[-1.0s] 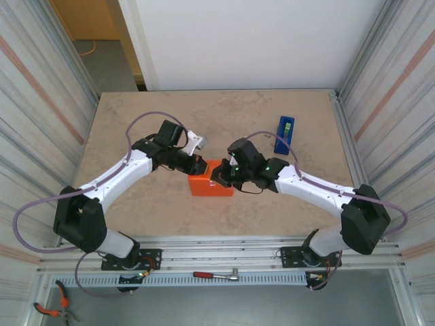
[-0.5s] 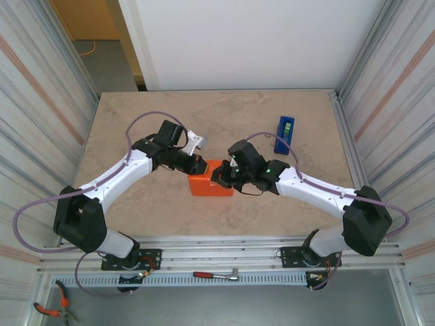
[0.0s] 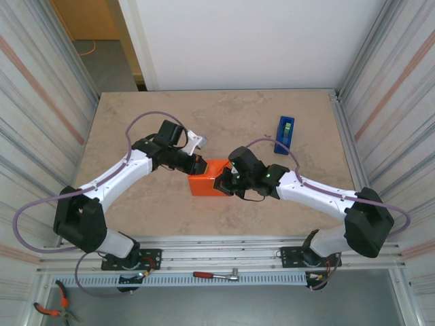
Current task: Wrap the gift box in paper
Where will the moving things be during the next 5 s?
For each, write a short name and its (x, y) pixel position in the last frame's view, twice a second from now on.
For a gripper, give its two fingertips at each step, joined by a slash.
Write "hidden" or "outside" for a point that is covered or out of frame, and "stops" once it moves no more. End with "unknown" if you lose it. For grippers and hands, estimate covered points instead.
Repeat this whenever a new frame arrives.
robot's left gripper: (207, 169)/(208, 170) (207, 169)/(208, 169) (207, 169)/(208, 169) (207, 170)/(208, 170) (207, 169)/(208, 169) (201, 154)/(206, 155) (183, 154)/(195, 155) (186, 159)/(196, 158) (189, 163)/(194, 162) (182, 162)/(192, 162) (181, 184)/(191, 186)
robot's right gripper: (214, 187)/(214, 187) (213, 181)/(213, 182) (217, 186)/(217, 187) (214, 177)/(215, 177) (211, 178)/(211, 178) (218, 169)/(218, 169) (232, 150)/(243, 158) (228, 156)/(236, 161) (229, 159)/(233, 162) (230, 157)/(243, 166) (241, 167)/(256, 177)

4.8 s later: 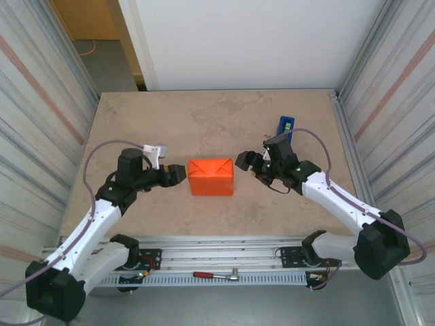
orange wrapped gift box: (211, 177) (211, 177) (211, 177) (220, 163) (228, 152) (231, 150) stops
robot's left gripper: (177, 170)/(188, 170) (194, 205)/(204, 208) (204, 199)/(222, 204) (205, 173)/(223, 177) (223, 146)/(239, 150) (208, 136)/(226, 139) (142, 141)/(165, 141) (116, 153)/(141, 151) (132, 152)/(155, 155) (140, 153)/(161, 157) (139, 150)/(160, 154)
robot's right gripper: (237, 162)/(252, 172) (243, 171)/(259, 182) (247, 170)/(265, 183) (253, 169)/(270, 182) (261, 165)/(277, 179) (273, 159)/(291, 172) (288, 157)/(309, 170) (302, 152)/(326, 162) (301, 152)/(324, 159) (298, 149)/(320, 154) (295, 151)/(317, 155)

